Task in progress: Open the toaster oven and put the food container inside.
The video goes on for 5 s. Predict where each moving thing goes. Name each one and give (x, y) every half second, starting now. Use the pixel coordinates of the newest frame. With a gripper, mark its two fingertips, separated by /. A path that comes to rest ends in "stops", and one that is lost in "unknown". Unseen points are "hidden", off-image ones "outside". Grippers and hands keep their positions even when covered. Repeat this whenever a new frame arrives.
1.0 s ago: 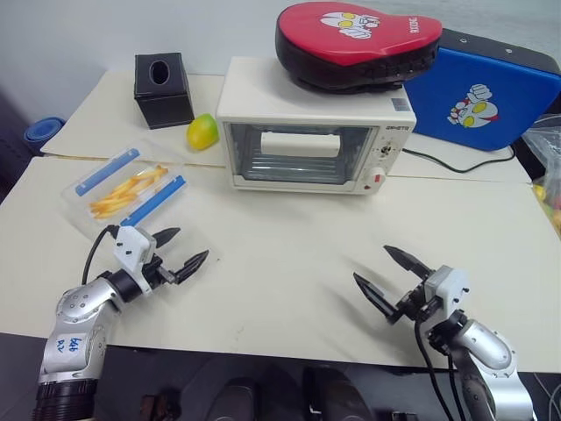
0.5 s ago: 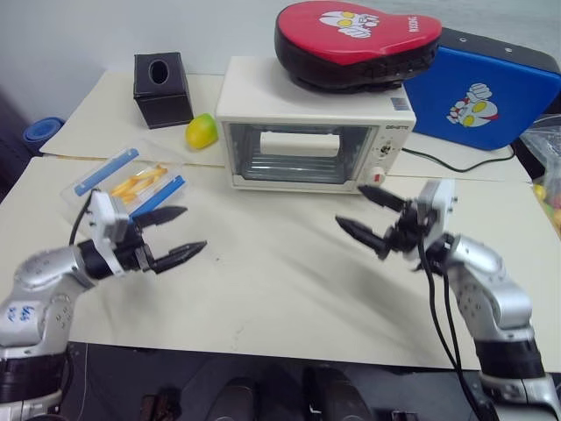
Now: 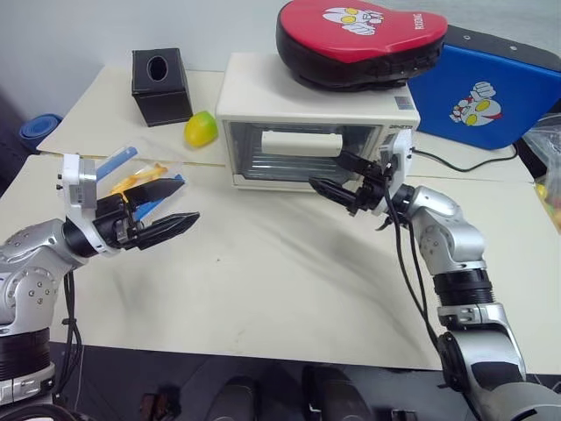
clear food container with blue clips and fries: (126, 190) (126, 190) (126, 190) (126, 190) (129, 189) (136, 187) (126, 190) (125, 192) (166, 196) (265, 196) (287, 200)
glass toaster oven door with white handle: (298, 154) (293, 189) (295, 189) (293, 216) (296, 222) (303, 223) (294, 222) stops
left gripper: (185, 182)/(200, 214) (187, 172)/(199, 190) (236, 164)/(238, 168) (247, 208)/(249, 211) (189, 225)/(192, 229) (65, 231)/(69, 238) (90, 212)/(93, 216) (93, 211)/(96, 215) (125, 198)/(127, 202) (218, 189)/(220, 193) (250, 164)/(252, 168)
right gripper: (328, 153)/(309, 180) (321, 204)/(302, 243) (317, 209)/(304, 245) (377, 238)/(353, 270) (373, 221)/(346, 257) (338, 209)/(315, 253) (335, 211)/(312, 255) (334, 215)/(311, 258) (356, 229)/(332, 268) (373, 238)/(344, 274) (382, 235)/(350, 268)

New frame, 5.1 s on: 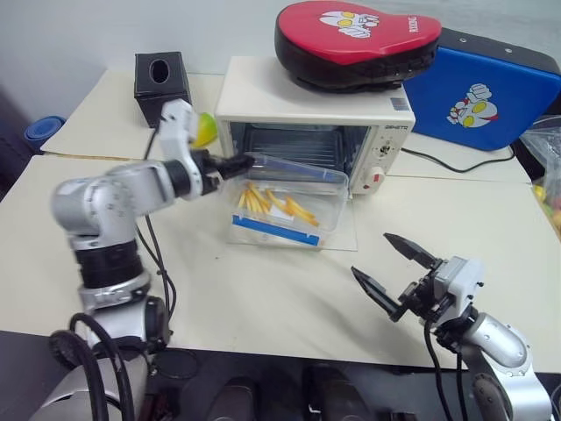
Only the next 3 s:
clear food container with blue clips and fries: (287, 201) (294, 200) (296, 164) (293, 152) stops
glass toaster oven door with white handle: (294, 222) (300, 222) (296, 221) (291, 221) (288, 209) (289, 180) (291, 152)
left gripper: (252, 158)/(254, 162) (218, 228)/(221, 240) (259, 185)/(262, 189) (233, 183)/(239, 196) (202, 185)/(214, 209) (182, 182)/(198, 214) (175, 193)/(194, 228)
right gripper: (384, 233)/(352, 267) (330, 269)/(323, 284) (305, 202)/(302, 205) (330, 195)/(328, 198) (348, 196)/(345, 199) (348, 180)/(345, 183) (358, 158)/(355, 161)

